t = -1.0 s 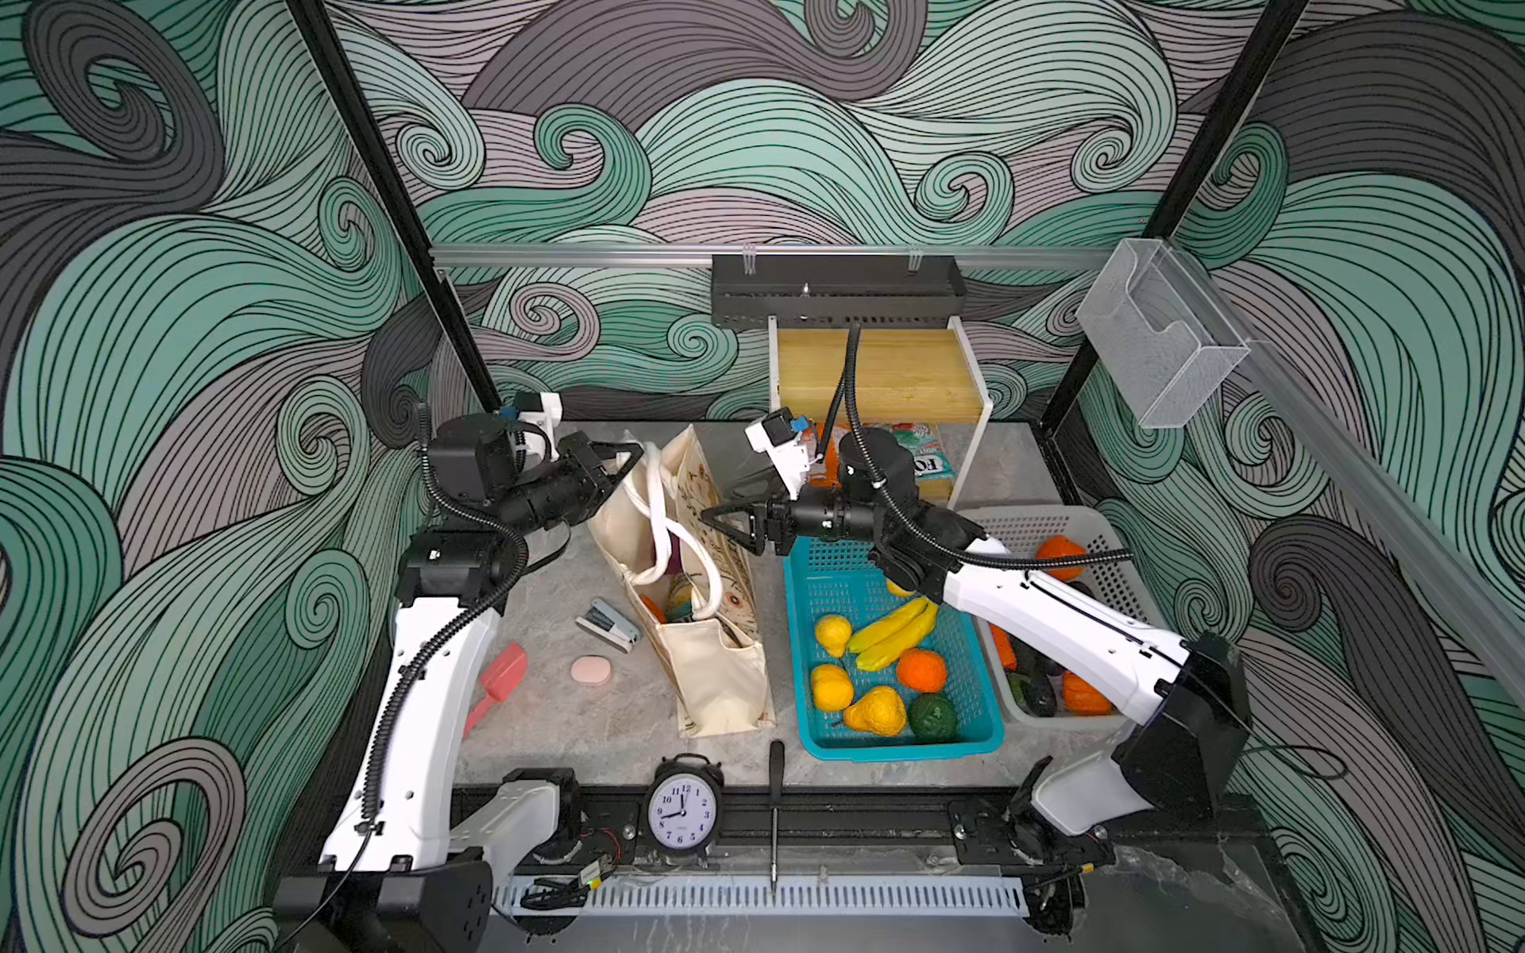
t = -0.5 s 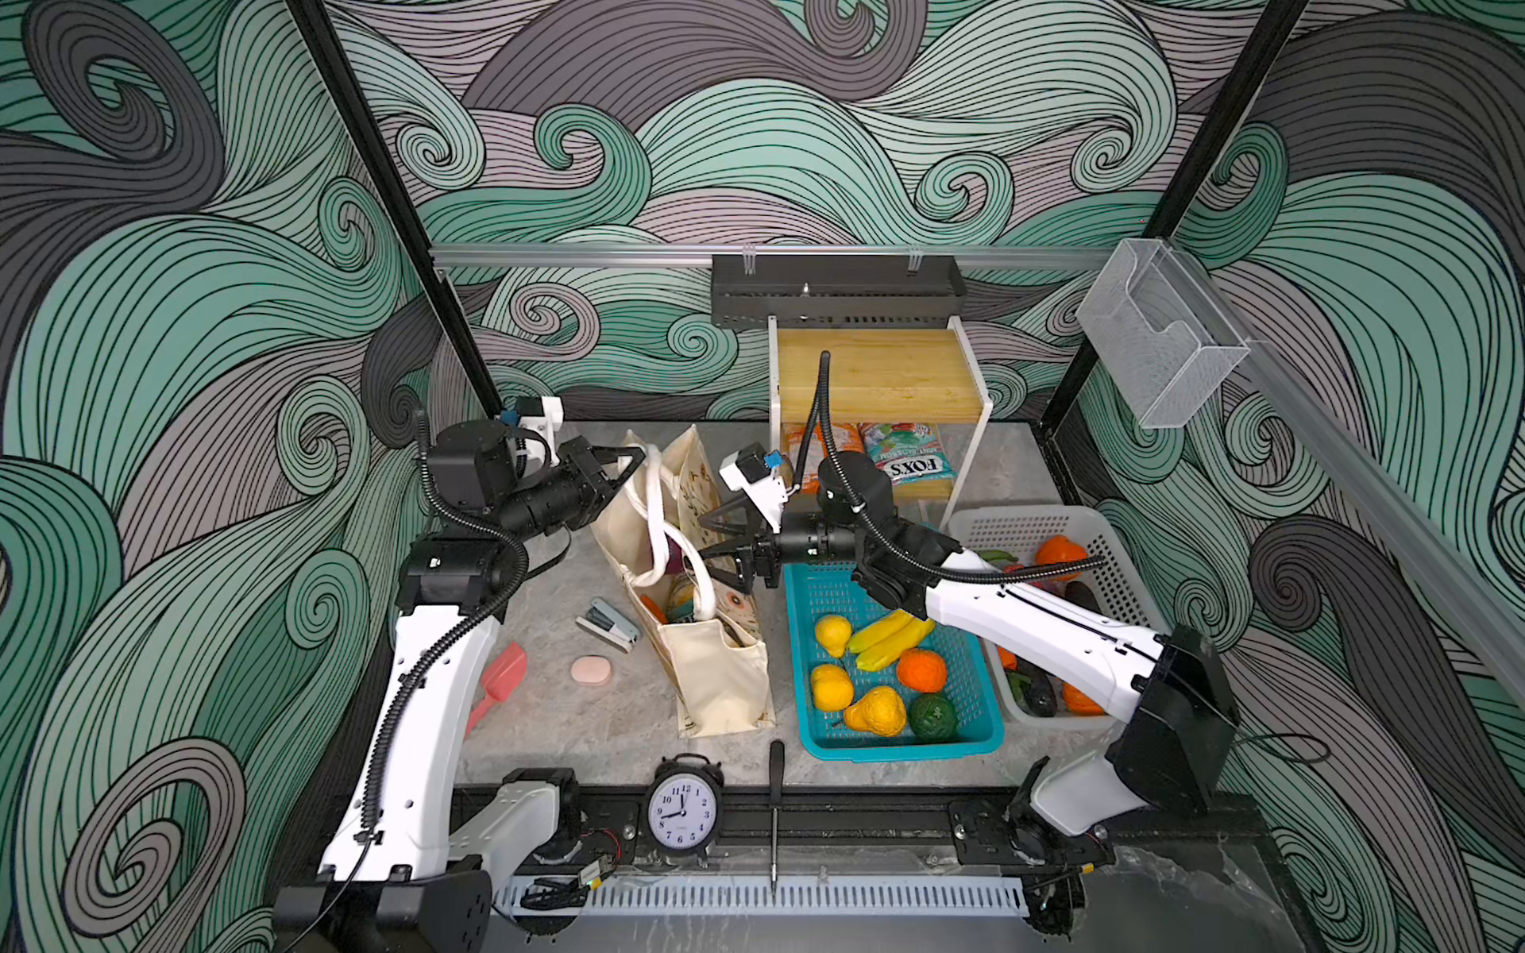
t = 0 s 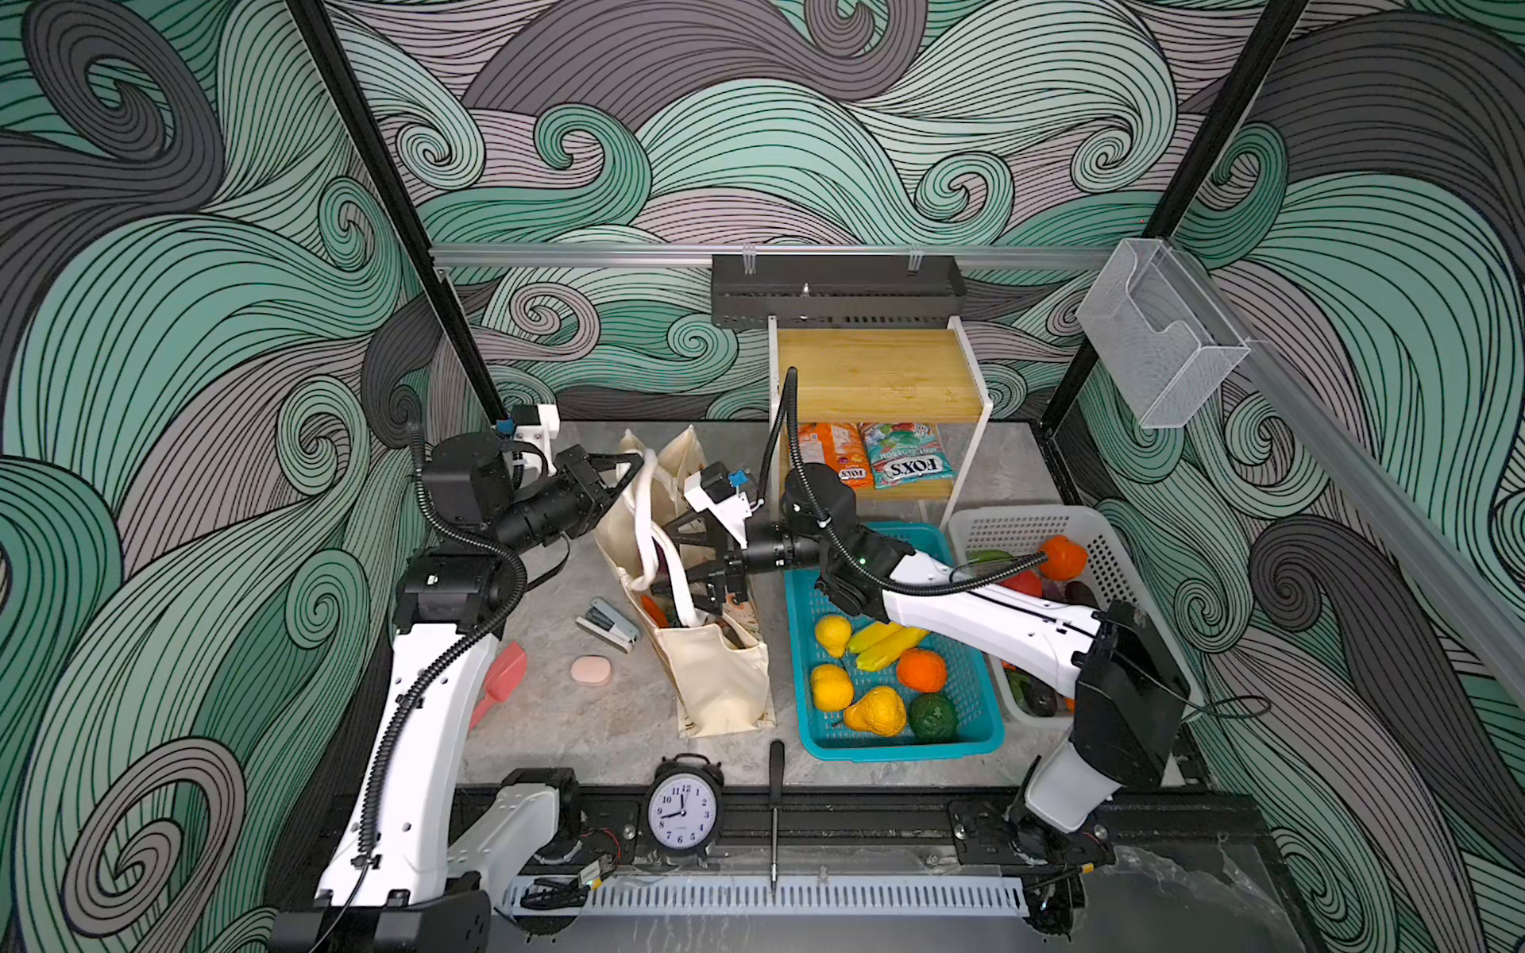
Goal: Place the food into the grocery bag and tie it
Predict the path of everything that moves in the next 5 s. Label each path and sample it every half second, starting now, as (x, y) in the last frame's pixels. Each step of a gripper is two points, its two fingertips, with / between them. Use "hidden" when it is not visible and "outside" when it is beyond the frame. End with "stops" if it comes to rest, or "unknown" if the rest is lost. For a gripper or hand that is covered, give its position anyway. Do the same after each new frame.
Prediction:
cream printed canvas grocery bag: (689, 593) (687, 593) (684, 584) (695, 574) (697, 569) (687, 566) (665, 550) (629, 536) (644, 541) stops
robot's left gripper: (638, 462)/(639, 461) (634, 462)/(635, 461) (597, 466)/(599, 464) (574, 466)/(575, 464) (564, 465)/(565, 463) (567, 457)/(568, 455) (537, 442)/(538, 440) (501, 434)/(502, 431) (513, 448)/(514, 446) stops
robot's right gripper: (653, 588)/(658, 538) (634, 544)/(636, 531) (685, 522)/(687, 520) (743, 513)/(746, 511) (784, 514)/(787, 512) (793, 524)/(796, 523) (762, 500)/(764, 499) (722, 475)/(725, 473) (744, 485)/(747, 484) (759, 483)/(761, 482) (754, 462)/(756, 460)

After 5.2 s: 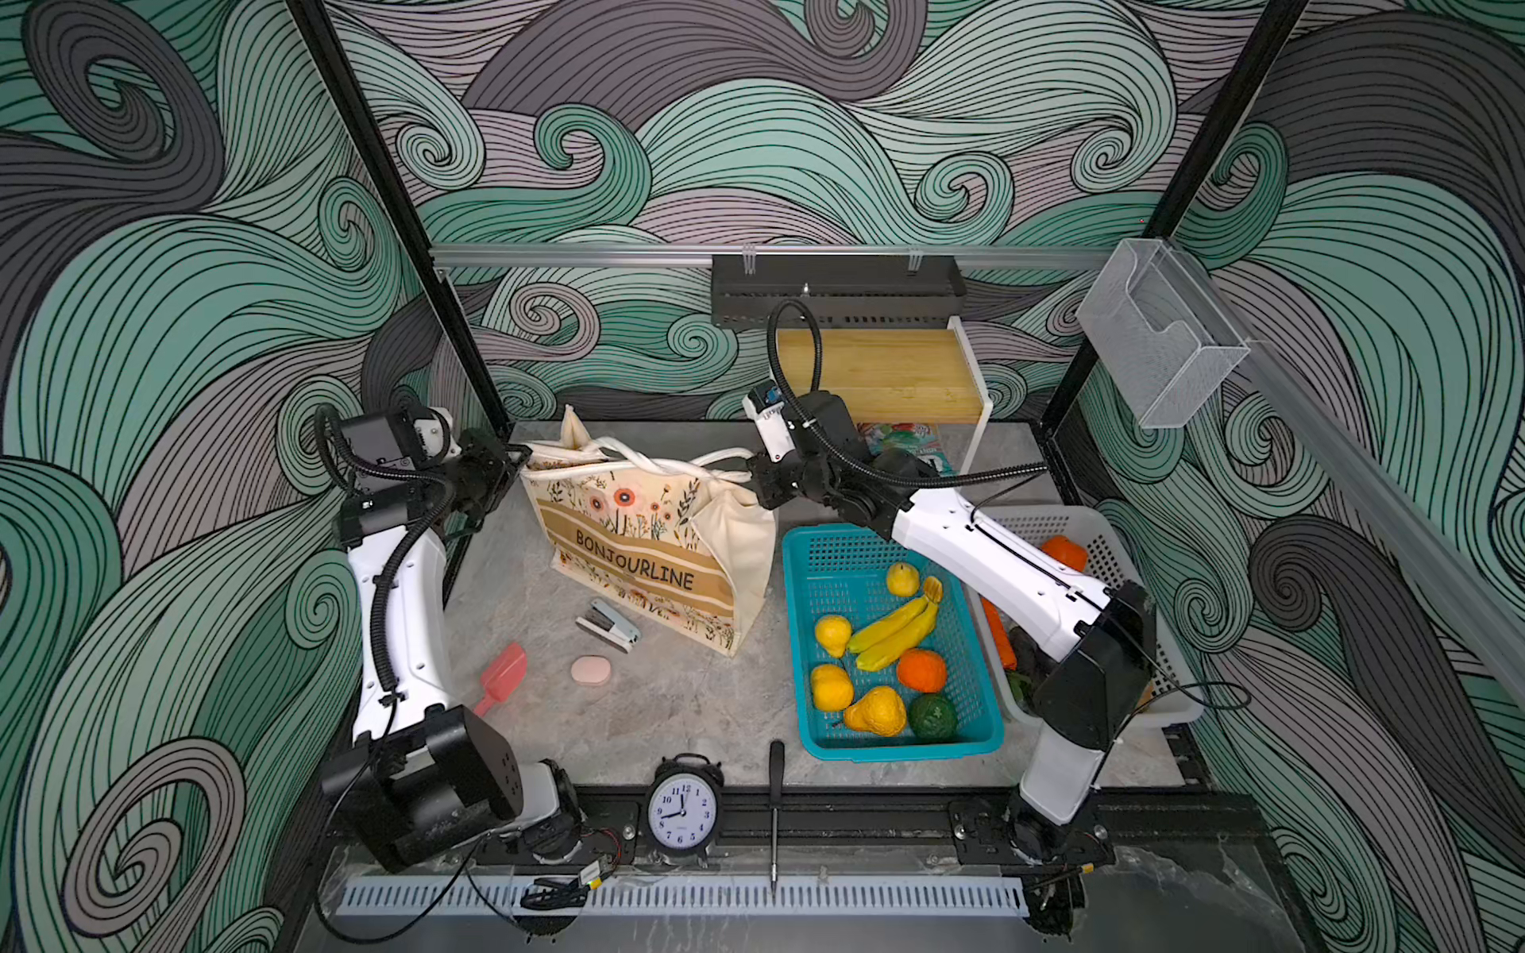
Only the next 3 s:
robot's left gripper: (521, 455)/(524, 450) (483, 460)/(501, 428) (479, 475)/(513, 431) (563, 565)/(608, 533) (557, 577)/(611, 556) (544, 553)/(600, 541) (543, 555)/(594, 544)
robot's right gripper: (754, 463)/(756, 461) (769, 468)/(803, 452) (794, 480)/(852, 452) (910, 521)/(973, 520) (942, 535)/(1002, 544) (951, 544)/(1012, 547) (963, 524)/(1022, 533)

